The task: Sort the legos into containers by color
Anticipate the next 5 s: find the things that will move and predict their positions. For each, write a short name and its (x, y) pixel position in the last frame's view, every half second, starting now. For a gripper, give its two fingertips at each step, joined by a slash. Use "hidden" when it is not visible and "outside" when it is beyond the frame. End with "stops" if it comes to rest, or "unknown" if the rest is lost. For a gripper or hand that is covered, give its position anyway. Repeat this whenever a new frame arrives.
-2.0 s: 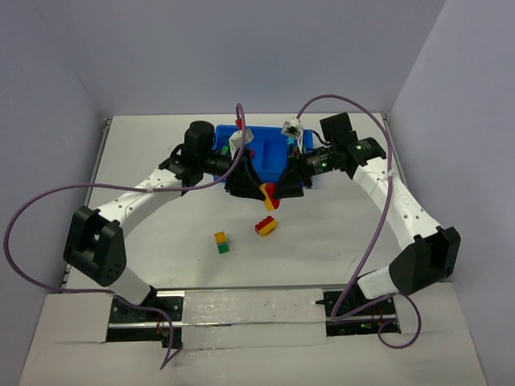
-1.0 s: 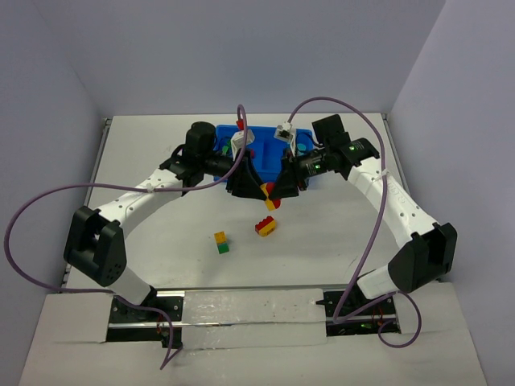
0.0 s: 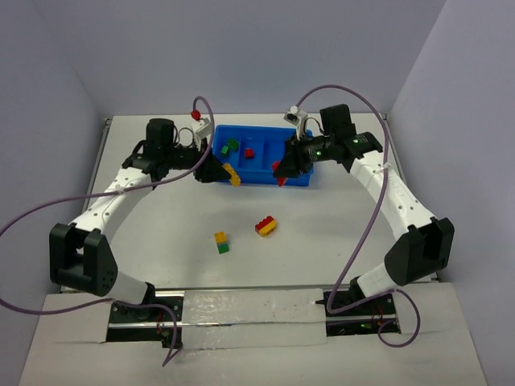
long yellow lego brick: (231, 175) (212, 158) (208, 157) (206, 156) (206, 155) (214, 149) (245, 133) hidden hidden hidden (274, 148)
curved red lego brick: (279, 173) (256, 138) (250, 138) hidden (250, 145) (250, 145) (250, 145) (250, 145) hidden hidden (250, 145)
robot's left gripper: (227, 170)/(231, 175) (207, 155)/(213, 159) (202, 152)/(208, 156) (201, 152)/(207, 155) (201, 152)/(207, 155) (204, 150)/(211, 153) (238, 125)/(245, 128) (260, 123)/(268, 125) (263, 136)/(272, 137) (267, 136)/(277, 137) (262, 125)/(280, 129)
robot's right gripper: (273, 174)/(278, 169) (250, 138)/(258, 135) (243, 139)/(251, 136) (243, 134)/(251, 131) (239, 132)/(252, 129) (238, 135)/(257, 130) (304, 100)/(330, 101) (327, 133)/(353, 136) (326, 133)/(351, 136) stops

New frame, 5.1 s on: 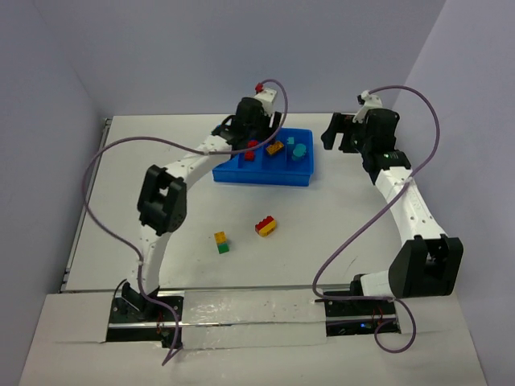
small yellow lego brick: (220, 237) (220, 237) hidden hidden hidden (238, 221) (245, 202) (250, 195) (251, 194) (252, 194) (244, 180)
teal lego brick: (222, 244) (222, 244) hidden hidden hidden (241, 227) (250, 208) (256, 202) (257, 201) (257, 200) (261, 203)
green lego brick: (223, 248) (223, 248) hidden hidden hidden (246, 230) (257, 211) (263, 204) (264, 203) (263, 204) (265, 207)
robot's left gripper: (258, 125)/(276, 132) (220, 174)/(221, 199) (231, 222)/(212, 240) (228, 234)/(210, 246) (224, 235)/(213, 242) (230, 231)/(223, 238) (248, 207)/(247, 214) (250, 193)/(250, 200) stops
robot's right gripper: (323, 136)/(349, 137) (320, 152)/(345, 150) (318, 162)/(342, 160) (316, 165)/(339, 163) (314, 166)/(338, 164) (310, 168)/(332, 164) (285, 186)/(296, 171) (267, 212)/(270, 195) (263, 211)/(264, 198) (257, 208)/(258, 197) (256, 205)/(257, 198)

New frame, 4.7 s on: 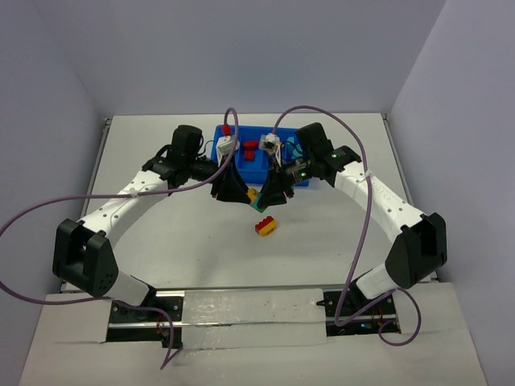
small yellow lego brick: (252, 194) (238, 170) (239, 148) (269, 134) hidden hidden (272, 148) stops
teal lego brick: (257, 200) (263, 205) (276, 203) (304, 186) (307, 184) (305, 174) (299, 150) (289, 134) (277, 133) (274, 135) (271, 138)
green lego brick: (262, 204) (267, 209) (281, 207) (307, 190) (310, 188) (308, 178) (301, 155) (290, 140) (278, 139) (275, 142) (273, 145)
robot's left gripper: (251, 194)/(251, 200) (245, 187)/(245, 193) (235, 144)/(239, 149) (269, 130)/(276, 133) (269, 135)/(276, 139) (266, 134)/(278, 141) (251, 124)/(261, 128) (258, 143)/(261, 142) (271, 148)/(269, 148) stops
robot's right gripper: (256, 205)/(257, 198) (256, 206)/(257, 199) (278, 204)/(281, 198) (304, 189)/(310, 185) (306, 187)/(312, 183) (303, 178)/(309, 175) (299, 145)/(304, 147) (284, 131)/(286, 134) (275, 134)/(277, 135) (273, 136)/(274, 137) (269, 140)/(270, 141)

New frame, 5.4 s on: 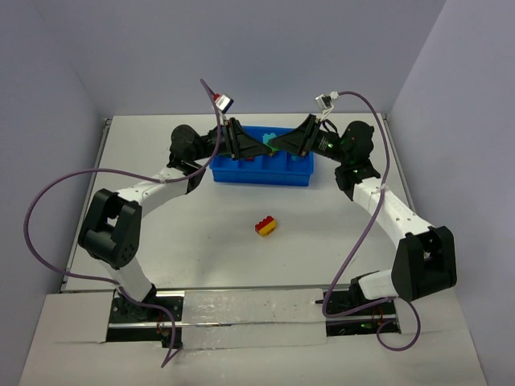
teal lego brick: (270, 139) (270, 160) (266, 179) (266, 194) (266, 191) (277, 172) (291, 153) (298, 147) (300, 158) (302, 166) (302, 166)
green lego brick: (272, 146) (273, 166) (265, 187) (266, 202) (267, 200) (264, 207) (247, 188) (229, 163) (216, 147) (216, 140) (223, 142)
robot's left gripper: (272, 149)/(271, 149) (269, 166)/(269, 168) (262, 184)/(261, 189) (263, 198)/(261, 203) (264, 196)/(262, 201) (262, 204)/(260, 208) (246, 192)/(247, 197) (223, 164)/(228, 167) (209, 143)/(216, 145) (208, 137)/(215, 139) (219, 142)/(227, 145)
robot's right gripper: (268, 141)/(270, 141) (266, 153)/(273, 152) (271, 182)/(276, 171) (265, 191)/(268, 182) (264, 192)/(265, 187) (271, 180)/(272, 176) (288, 150)/(294, 147) (293, 145)/(301, 143) (290, 152)/(301, 149) (283, 148)/(305, 143) (286, 139)/(310, 133)

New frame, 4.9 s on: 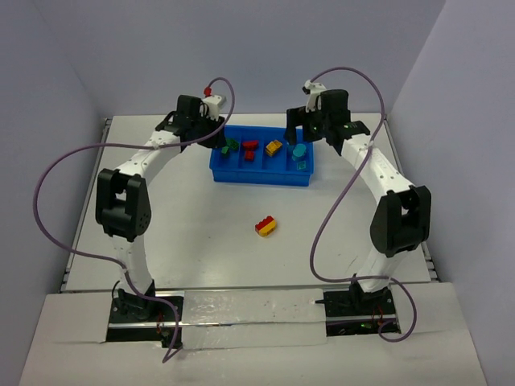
green lego brick: (223, 142) hidden (228, 159) hidden (228, 159) stops
rounded yellow lego brick: (268, 228) (268, 228) (268, 228) (268, 228) (268, 228) (268, 228) (269, 217) (275, 189) (274, 187) hidden hidden
robot's left gripper: (218, 141)/(225, 144) (218, 145)/(227, 149) (219, 142)/(234, 149) (244, 183)/(256, 197) (253, 216)/(270, 234) (253, 219)/(267, 233) (259, 218)/(267, 227) (266, 182)/(275, 191) stops
robot's right gripper: (285, 137)/(308, 131) (288, 149)/(310, 142) (290, 167)/(311, 158) (297, 184)/(318, 176) (316, 175)/(339, 173) (316, 177)/(338, 175) (311, 178)/(332, 177) (285, 176)/(296, 177) (276, 178)/(283, 182) (275, 178)/(279, 182) (274, 181)/(276, 184)

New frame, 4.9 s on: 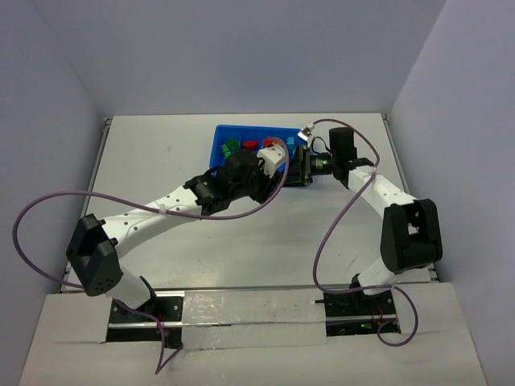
long red lego brick: hidden (271, 181) (271, 185) (261, 197) (257, 202) (255, 203) (243, 187) (242, 157) (250, 140) (252, 139) (250, 148)
rounded yellow lego brick: hidden (278, 186) (276, 191) (266, 202) (262, 206) (261, 207) (266, 201) (279, 191) (287, 182) (288, 178) (288, 162)
robot's left gripper: (266, 180)/(276, 190) (263, 178)/(278, 192) (238, 173)/(249, 191) (248, 186)/(251, 204) (253, 189)/(252, 205) (258, 196)/(257, 207) (256, 196)/(255, 203) (236, 152)/(240, 157) (249, 137)/(256, 140) (249, 132)/(256, 135) (244, 125)/(260, 131)
robot's right gripper: (274, 181)/(277, 184) (274, 182)/(276, 185) (278, 186)/(279, 185) (266, 204)/(267, 197) (261, 209)/(261, 200) (260, 209)/(261, 200) (261, 207)/(262, 198) (284, 191)/(288, 184) (288, 184)/(293, 177) (288, 180)/(293, 174) (289, 173)/(295, 167)

